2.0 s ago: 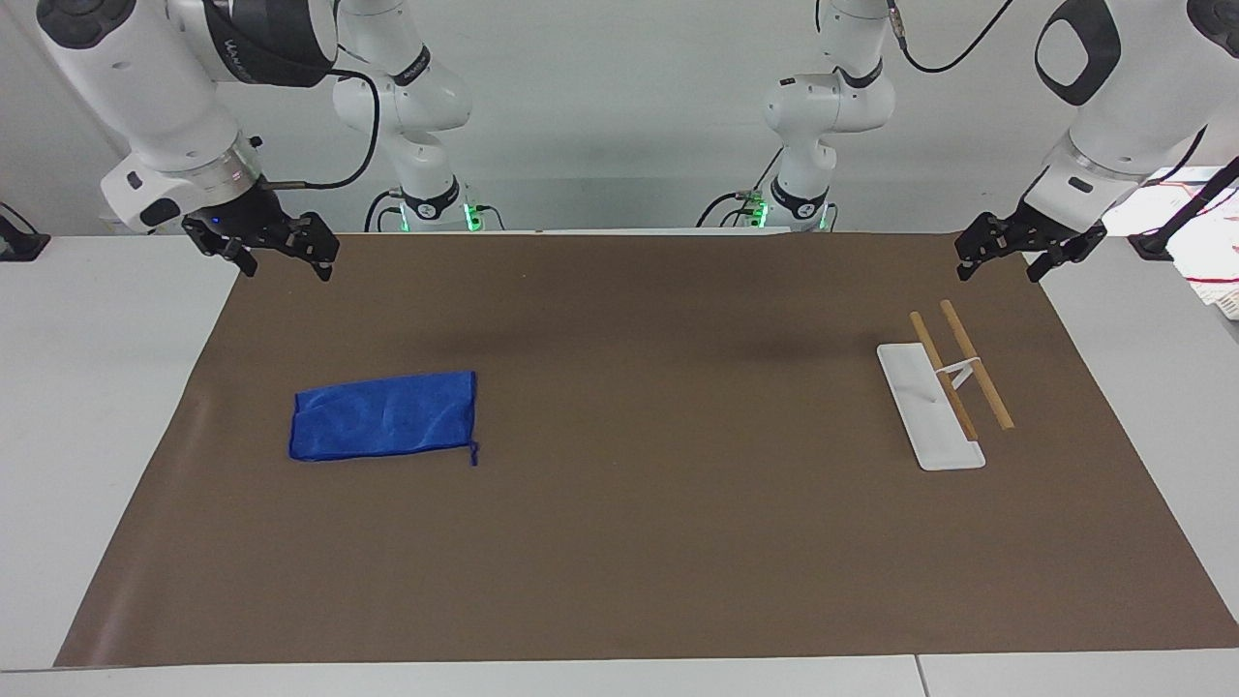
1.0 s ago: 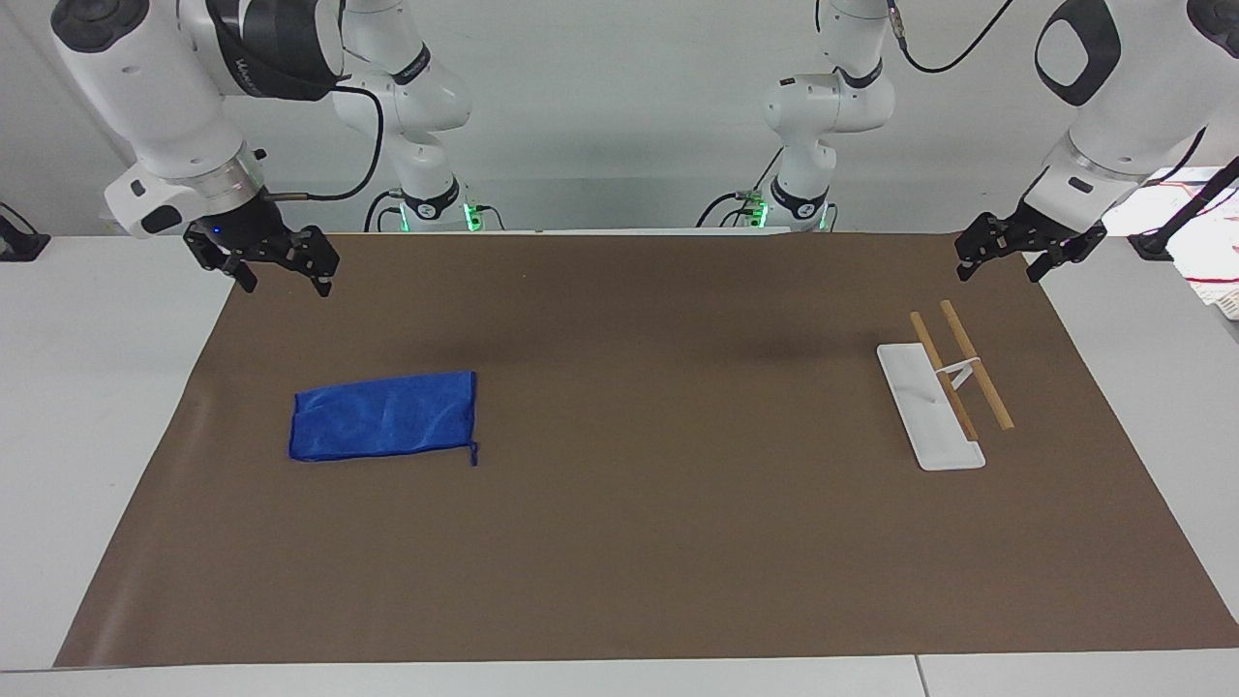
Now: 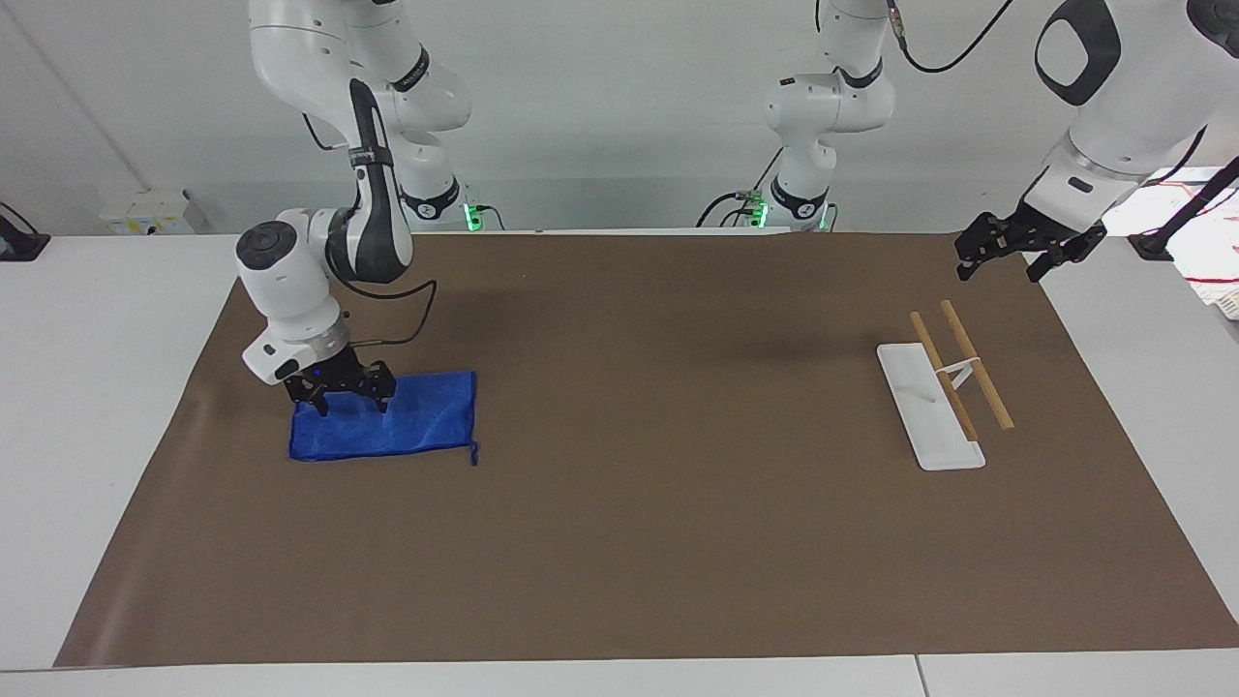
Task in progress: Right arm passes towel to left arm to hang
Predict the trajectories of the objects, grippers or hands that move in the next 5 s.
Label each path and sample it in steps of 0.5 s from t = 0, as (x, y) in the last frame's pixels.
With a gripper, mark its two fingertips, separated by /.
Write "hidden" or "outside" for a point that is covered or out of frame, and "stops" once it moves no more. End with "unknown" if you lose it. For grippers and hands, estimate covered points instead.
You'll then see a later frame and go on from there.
blue towel: (385, 416) (387, 416) (407, 414) (484, 396) (601, 372) (726, 352) (773, 326) (794, 340) (815, 341) stops
robot's left gripper: (966, 276)/(1031, 276) (966, 276)/(1031, 276) (966, 276)/(1031, 276) (966, 276)/(1031, 276) (966, 276)/(1031, 276) (966, 276)/(1031, 276) (964, 276)/(1029, 276) (933, 296)/(976, 282) (861, 343)/(863, 302) (863, 372)/(842, 328) (846, 372)/(839, 360)
robot's right gripper: (327, 414)/(382, 411) (340, 429)/(383, 422) (375, 420)/(377, 420) (456, 392)/(459, 392) (582, 371)/(584, 371) (712, 346)/(713, 347) (759, 320)/(760, 320) (783, 335)/(784, 336) (812, 339)/(813, 340) stops

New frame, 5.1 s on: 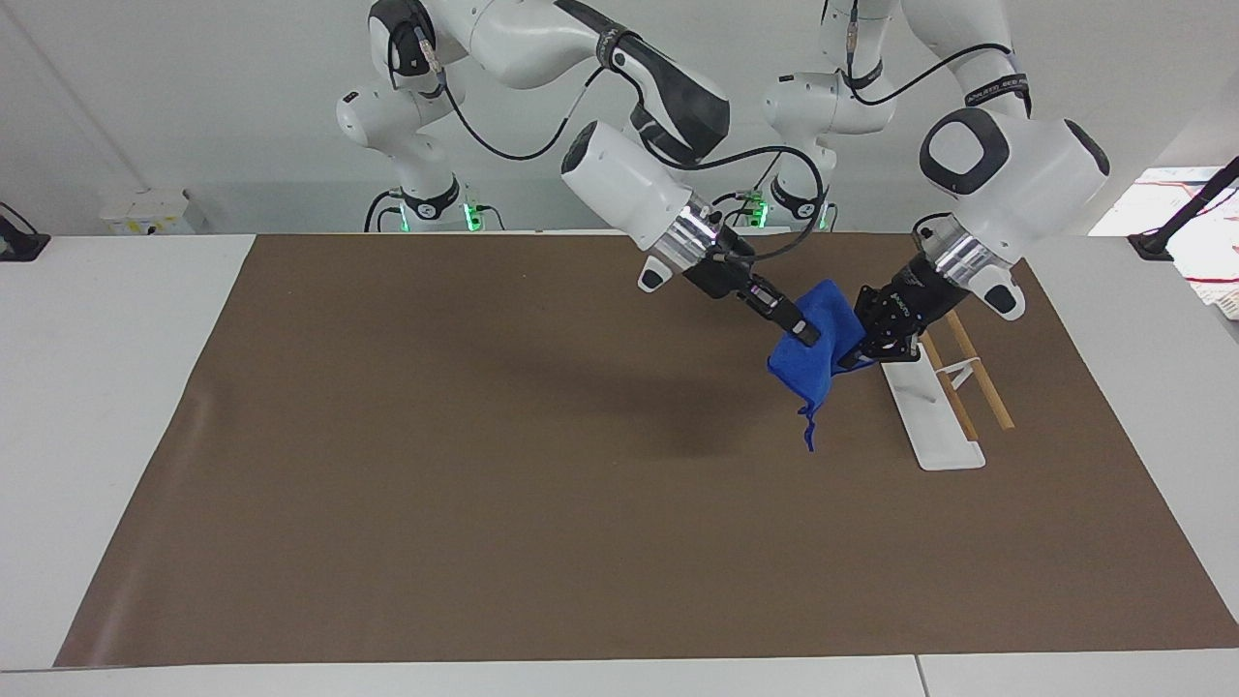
blue towel: (819, 343) (814, 379) (839, 404) (914, 394) (976, 380) (988, 382) (978, 390) (964, 398) (956, 405) stops
robot's left gripper: (845, 369)/(843, 364) (852, 368)/(852, 367) (890, 376)/(890, 375) (967, 375)/(967, 375) (1048, 361)/(1048, 360) (1077, 360)/(1077, 360) (1047, 372)/(1047, 371) (1044, 387)/(1049, 371) (1041, 385)/(1070, 362) (953, 364)/(1006, 353) (919, 294)/(979, 292)
robot's right gripper: (812, 340)/(813, 340) (783, 359)/(796, 365) (601, 450)/(648, 453) (471, 457)/(523, 455) (350, 390)/(410, 392) (284, 296)/(349, 303) (242, 260)/(315, 263) (250, 264)/(322, 269) stops

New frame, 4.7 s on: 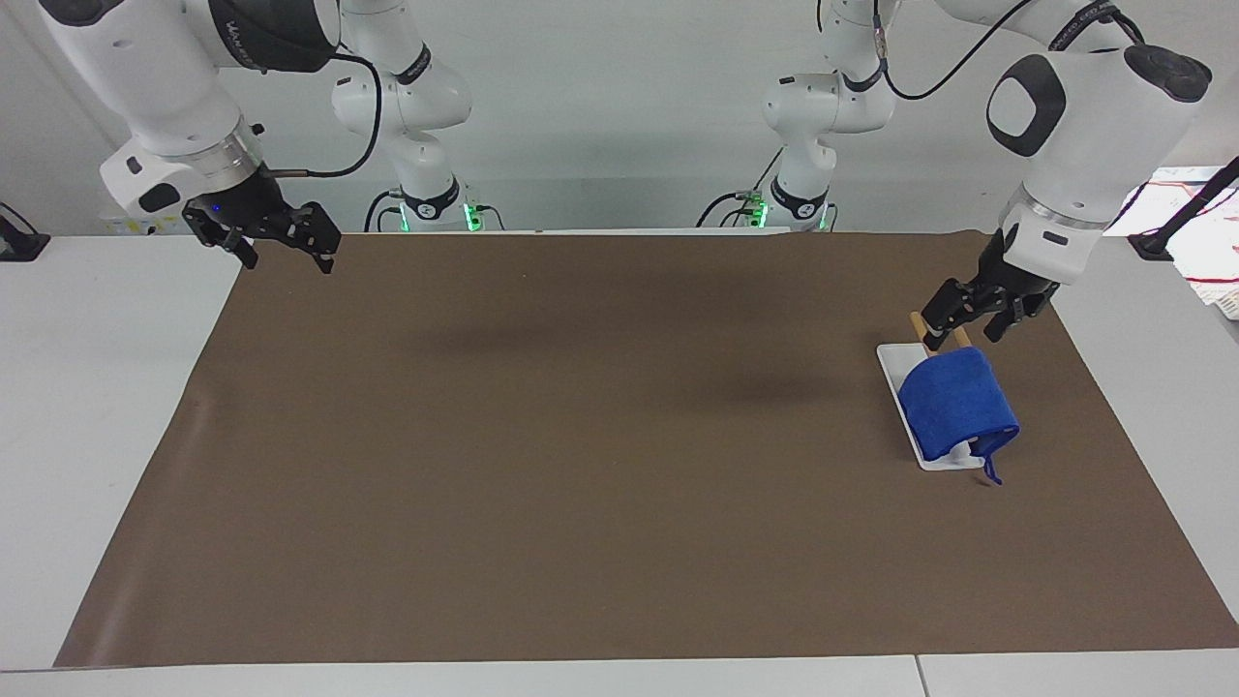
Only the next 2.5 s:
robot's left gripper: (932, 342)/(988, 334) (923, 290)/(984, 287) (931, 293)/(993, 289) stops

